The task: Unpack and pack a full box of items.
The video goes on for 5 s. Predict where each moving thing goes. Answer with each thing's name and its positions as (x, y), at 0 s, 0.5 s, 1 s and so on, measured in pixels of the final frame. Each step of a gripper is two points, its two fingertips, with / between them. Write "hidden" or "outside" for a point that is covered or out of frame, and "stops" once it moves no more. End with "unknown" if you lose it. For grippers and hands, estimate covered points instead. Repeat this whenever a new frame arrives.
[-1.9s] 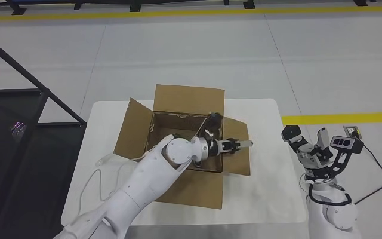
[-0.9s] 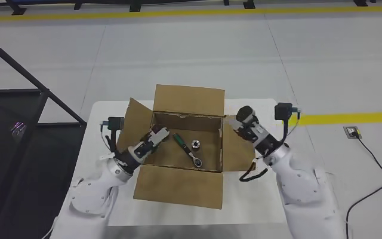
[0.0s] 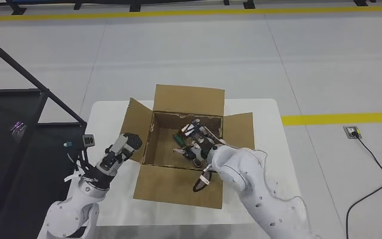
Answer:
silver metal socket: (196, 145) hidden hidden hidden hidden hidden hidden hidden hidden hidden (270, 146)
robot's left gripper: (137, 136)/(123, 137) (128, 132)/(108, 128) (131, 131)/(114, 125) (131, 130)/(114, 125) (132, 129)/(114, 123) (132, 129)/(115, 123) (132, 129)/(115, 123) (132, 129)/(115, 123) (132, 129)/(115, 123) (127, 130)/(108, 123) (109, 129)/(82, 124)
robot's right gripper: (173, 153)/(199, 129) (182, 150)/(209, 135) (186, 149)/(202, 142) (185, 136)/(190, 134) (188, 123)/(194, 120) (257, 119)/(264, 120) (266, 137)/(272, 139) (261, 141)/(275, 145) (265, 113)/(301, 126) (174, 134)/(207, 113) (171, 155)/(195, 134)

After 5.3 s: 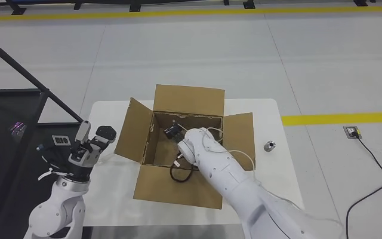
robot's left gripper: (111, 129)/(84, 124) (105, 129)/(77, 124) (104, 129)/(76, 124) (88, 133)/(61, 129) (112, 146)/(114, 135) (124, 142)/(128, 137) (127, 144)/(128, 143) (125, 147)/(126, 146) (124, 148)/(126, 146) (119, 154)/(127, 148) (125, 153)/(130, 149)
robot's right gripper: (176, 158)/(196, 143) (179, 156)/(192, 149) (180, 156)/(193, 149) (173, 145)/(191, 136) (166, 145)/(194, 131) (169, 146)/(196, 134) (175, 153)/(201, 138) (178, 156)/(203, 139) (179, 159)/(201, 143) (184, 155)/(197, 147) (186, 158)/(198, 151)

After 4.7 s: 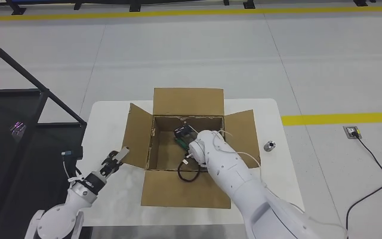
green-handled ratchet wrench: (189, 154) (190, 154) (191, 155) (189, 148) (174, 140) (184, 132) (194, 123) (204, 115) (236, 135) (268, 156) (280, 165)
robot's left gripper: (119, 155)/(127, 148) (127, 152)/(131, 149) (126, 153)/(129, 150) (124, 153)/(128, 150) (122, 153)/(127, 150) (115, 155)/(118, 150) (114, 154)/(115, 148) (112, 152)/(115, 147) stops
robot's right gripper: (185, 156)/(198, 149) (186, 161)/(198, 153) (191, 161)/(195, 158) (186, 154)/(187, 153) (174, 149)/(175, 148) (173, 143)/(173, 142) (176, 142)/(177, 141) (201, 125)/(202, 124) (284, 142)/(286, 143) (280, 169)/(281, 169) (276, 172)/(277, 173)

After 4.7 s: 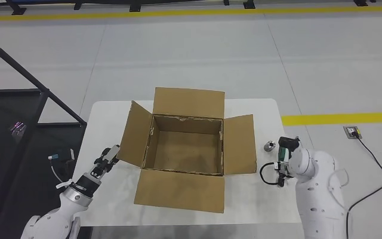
open cardboard box: (184, 147) (184, 147) (184, 147) (184, 147) (183, 147) (178, 146) (174, 145) stops
green-handled ratchet wrench: (281, 164) (279, 166) (277, 168) stops
robot's left gripper: (114, 151)/(117, 147) (114, 151)/(117, 147) (114, 151)/(117, 147) (113, 151)/(116, 146) (85, 144)/(80, 137) (86, 144)/(81, 137) (86, 145)/(81, 137) (78, 143)/(70, 137) stops
robot's right gripper: (278, 171)/(280, 172) (272, 172)/(277, 174) (270, 162)/(290, 168) (254, 136)/(276, 139) (231, 146)/(250, 141) (218, 146)/(237, 139) (214, 142)/(233, 135) (230, 137)/(252, 131) (230, 137)/(254, 132) (266, 153)/(298, 154) (271, 165)/(304, 166)

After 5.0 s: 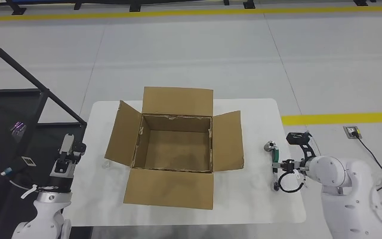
green-handled ratchet wrench: (275, 170) (275, 170) (275, 170) (275, 170) (276, 169) (276, 169) (287, 151) (266, 129) (212, 123) (185, 124) (185, 124)
robot's right gripper: (271, 165)/(304, 166) (267, 173)/(301, 171) (265, 172)/(292, 174) (270, 174)/(282, 175) (269, 173)/(279, 175) (272, 174)/(275, 175) (282, 160)/(284, 160) (271, 133)/(273, 133) (201, 130)/(203, 129) (188, 133)/(189, 133) (183, 136)/(184, 135)

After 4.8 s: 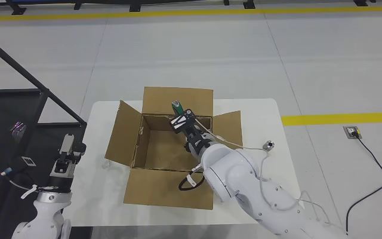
green-handled ratchet wrench: (185, 124) hidden hidden hidden hidden hidden (179, 156) stops
robot's right gripper: (188, 133)/(189, 133) (173, 139)/(174, 138) (178, 153)/(179, 152) (182, 158)/(183, 157) (182, 158)/(183, 157) (181, 159)/(184, 156) (173, 165)/(191, 149) (159, 148)/(168, 139) (190, 142)/(214, 128) (261, 138)/(295, 141) (255, 144)/(281, 148)

